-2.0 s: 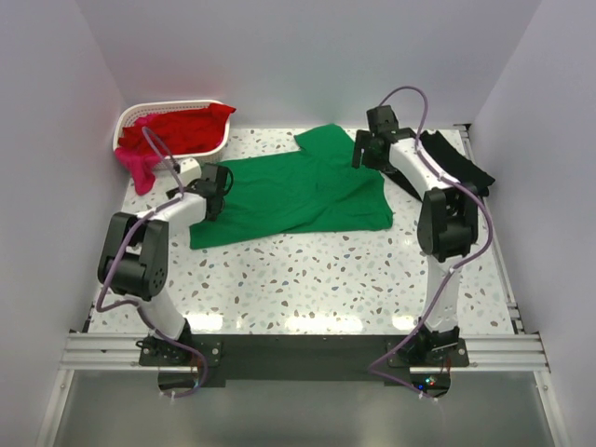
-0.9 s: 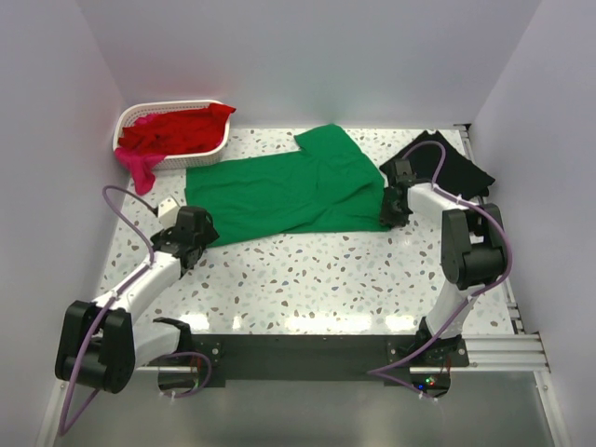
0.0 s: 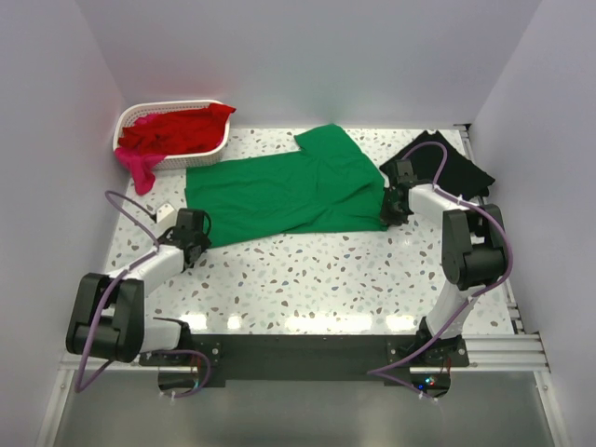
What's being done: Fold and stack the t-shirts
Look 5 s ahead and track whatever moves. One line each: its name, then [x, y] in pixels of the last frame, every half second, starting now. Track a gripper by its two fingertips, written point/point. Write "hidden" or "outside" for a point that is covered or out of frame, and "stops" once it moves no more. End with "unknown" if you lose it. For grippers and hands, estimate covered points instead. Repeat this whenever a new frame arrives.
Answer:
robot's left gripper: [184, 254]/[199, 243] [194, 244]/[194, 244] [187, 242]/[187, 242] [174, 250]/[187, 238] [177, 237]/[201, 221] [192, 225]/[213, 213] [201, 223]/[222, 212] stops
robot's right gripper: [385, 224]/[387, 225] [386, 224]/[387, 225] [398, 223]/[399, 224] [401, 227]/[406, 228] [379, 204]/[402, 208] [332, 198]/[347, 198] [324, 192]/[332, 192] [325, 191]/[331, 191] stops

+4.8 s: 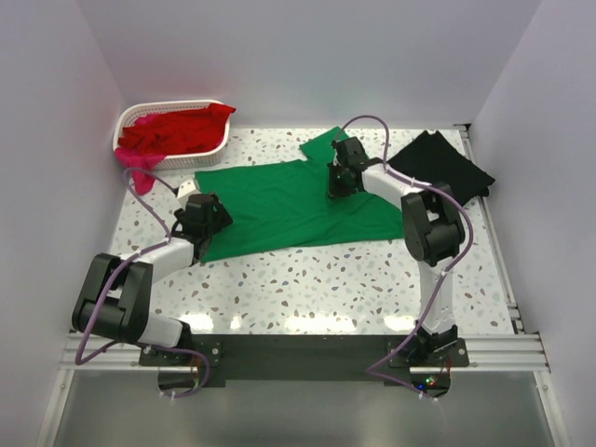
green t-shirt: [300, 199] [300, 199] [300, 199] [300, 199] [300, 204] [300, 219] [301, 233] [301, 233] [301, 239] [301, 255] [301, 255]
robot's left gripper: [204, 223]/[224, 213] [204, 223]/[225, 212] [202, 225]/[226, 214] [239, 212]/[266, 208] [241, 222]/[265, 216] [228, 242]/[251, 232] [223, 245]/[247, 236] [236, 234]/[259, 228] [229, 249]/[251, 241] [224, 259]/[245, 249] [219, 235]/[243, 225]
robot's right gripper: [330, 196]/[330, 196] [325, 191]/[325, 191] [315, 192]/[332, 192] [340, 200]/[362, 202] [345, 211]/[367, 215] [342, 241]/[364, 243] [344, 244]/[369, 246] [335, 236]/[359, 237] [336, 250]/[358, 251] [341, 276]/[364, 276] [333, 228]/[361, 228]

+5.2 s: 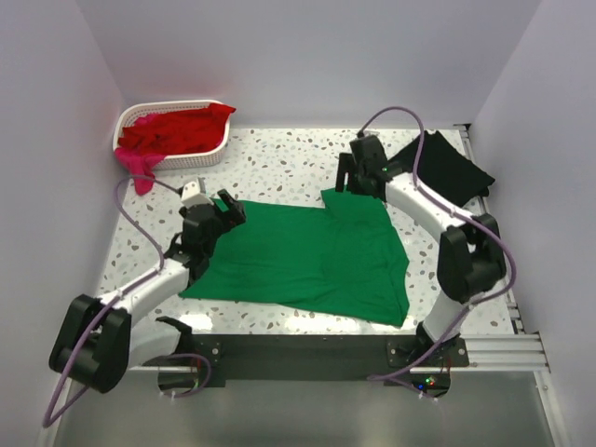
green t-shirt: [301, 255] [301, 255] [301, 255] [301, 255] [301, 255] [301, 255] [301, 255] [301, 255] [301, 255] [301, 254] [305, 238]
robot's left gripper: [215, 213]/[240, 203] [213, 187]/[239, 179] [211, 189]/[237, 181] [210, 191]/[236, 183] [210, 193]/[236, 185] [199, 192]/[222, 184] [189, 196]/[202, 190] [197, 197]/[208, 193] [204, 195]/[205, 195] [207, 194]/[207, 194] [212, 176]/[212, 176]
robot's right gripper: [340, 187]/[365, 190] [361, 174]/[377, 177] [360, 178]/[373, 180] [361, 179]/[372, 181] [363, 178]/[369, 179] [366, 179]/[366, 179] [365, 181]/[365, 181] [365, 183]/[365, 183] [364, 184]/[364, 184] [365, 177]/[365, 177] [372, 153]/[372, 153]

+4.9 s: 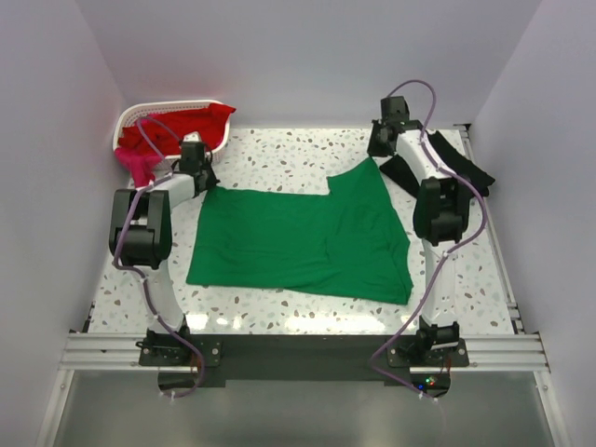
green t-shirt: [305, 238] [305, 237] [304, 241] [303, 248] [303, 253] stops
robot's left gripper: [211, 182]/[211, 182] [209, 176]/[209, 176] [203, 192]/[203, 192] [194, 202]/[194, 202] [191, 214]/[191, 214] [179, 234]/[197, 222] [180, 220]/[202, 207] [186, 218]/[208, 206] [186, 215]/[209, 204] stops
robot's right gripper: [371, 154]/[371, 154] [377, 168]/[377, 168] [386, 191]/[386, 191] [393, 207]/[393, 207] [390, 225]/[390, 225] [388, 236]/[396, 237] [362, 223]/[375, 224] [339, 225]/[349, 225] [341, 229]/[351, 229] [346, 233]/[346, 233] [342, 245]/[342, 245]

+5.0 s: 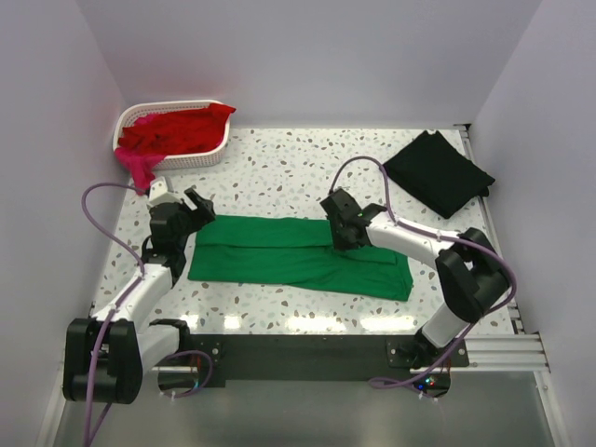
green t-shirt: [303, 255] [303, 256] [303, 256] [303, 256] [303, 256] [302, 256] [302, 255] [302, 255] [302, 255] [302, 253] [302, 241]
robot's left gripper: [188, 213]/[210, 202] [191, 213]/[214, 203] [211, 213]/[234, 206] [214, 215]/[237, 208] [221, 220]/[242, 212] [220, 220]/[241, 212] [219, 220]/[240, 211] [216, 220]/[237, 211] [214, 219]/[235, 210] [212, 219]/[234, 210] [202, 219]/[224, 206]
robot's right gripper: [342, 246]/[342, 246] [339, 259]/[346, 258] [339, 244]/[356, 243] [342, 246]/[358, 245] [348, 253]/[362, 253] [346, 264]/[359, 263] [344, 266]/[360, 264] [373, 221]/[393, 226] [388, 224]/[399, 227] [396, 227]/[397, 227] [389, 205]/[389, 205]

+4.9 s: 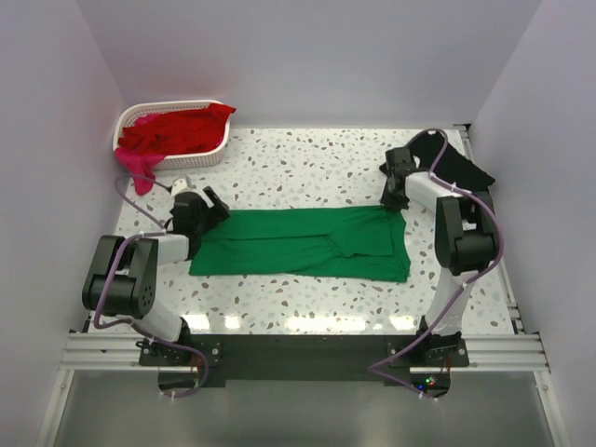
robot's left gripper: [204, 219]/[226, 206] [197, 220]/[218, 207] [200, 216]/[225, 204] [216, 215]/[242, 206] [217, 217]/[243, 209] stops
robot's right gripper: [390, 209]/[391, 209] [388, 200]/[400, 202] [397, 196]/[414, 201] [356, 230]/[370, 231] [335, 242]/[346, 240] [332, 249]/[341, 247] [335, 245]/[337, 245] [332, 245]/[332, 245] [325, 245]/[331, 244] [372, 237]/[386, 238] [379, 245]/[388, 246]

